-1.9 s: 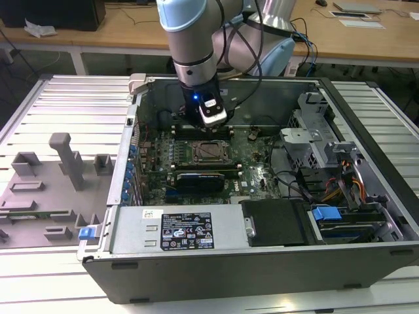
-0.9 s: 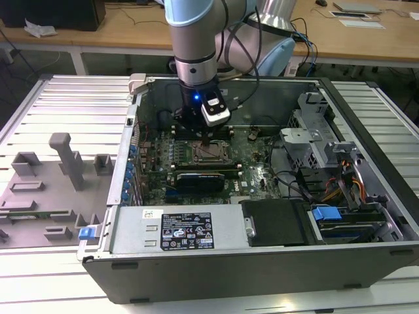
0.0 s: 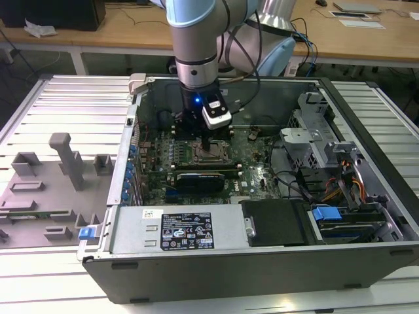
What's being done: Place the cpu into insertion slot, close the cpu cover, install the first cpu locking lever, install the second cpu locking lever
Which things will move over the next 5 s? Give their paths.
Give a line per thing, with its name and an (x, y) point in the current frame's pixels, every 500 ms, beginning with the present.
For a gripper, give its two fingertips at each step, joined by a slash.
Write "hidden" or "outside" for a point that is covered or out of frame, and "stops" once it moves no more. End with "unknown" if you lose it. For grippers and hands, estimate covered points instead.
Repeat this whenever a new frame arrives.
gripper: (207, 148)/(206, 148) (210, 149)/(210, 149) (211, 148)/(211, 148) (211, 146)/(211, 146) (212, 140)/(212, 140) (212, 138)/(212, 138) (211, 138)/(211, 138) (209, 138)/(209, 138) (210, 138)/(210, 138) (211, 140)/(211, 140) (211, 142)/(211, 142)

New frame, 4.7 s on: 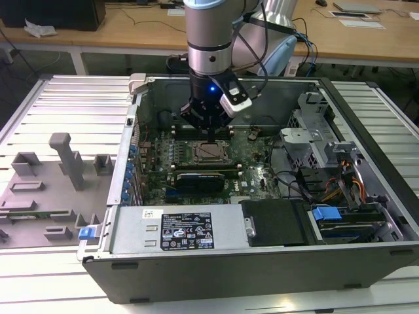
gripper: (211, 141)/(211, 141) (211, 142)/(211, 142) (211, 142)/(211, 142) (211, 142)/(211, 142) (211, 144)/(211, 144) (211, 147)/(211, 147) (212, 150)/(212, 151) (211, 151)/(211, 151) (209, 153)/(209, 153) stops

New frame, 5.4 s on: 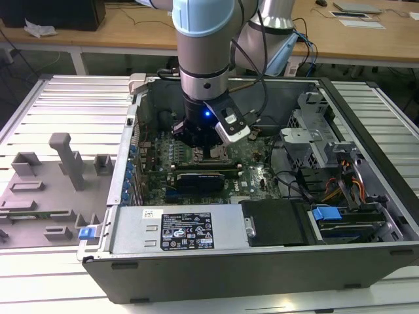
gripper: (207, 156)/(207, 156) (206, 155)/(206, 155) (206, 156)/(205, 156) (204, 156)/(203, 156) (199, 157)/(199, 157) (196, 157)/(196, 157) (195, 159)/(194, 159) stops

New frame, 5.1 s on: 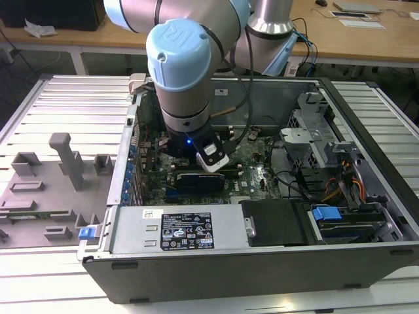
gripper: (193, 161)/(193, 161) (193, 161)/(193, 161) (193, 161)/(193, 161) (193, 162)/(193, 162) (193, 160)/(193, 160) (193, 158)/(193, 158) (196, 158)/(196, 158) (200, 159)/(199, 159) (203, 156)/(202, 156) (208, 154)/(208, 154) (210, 151)/(209, 151)

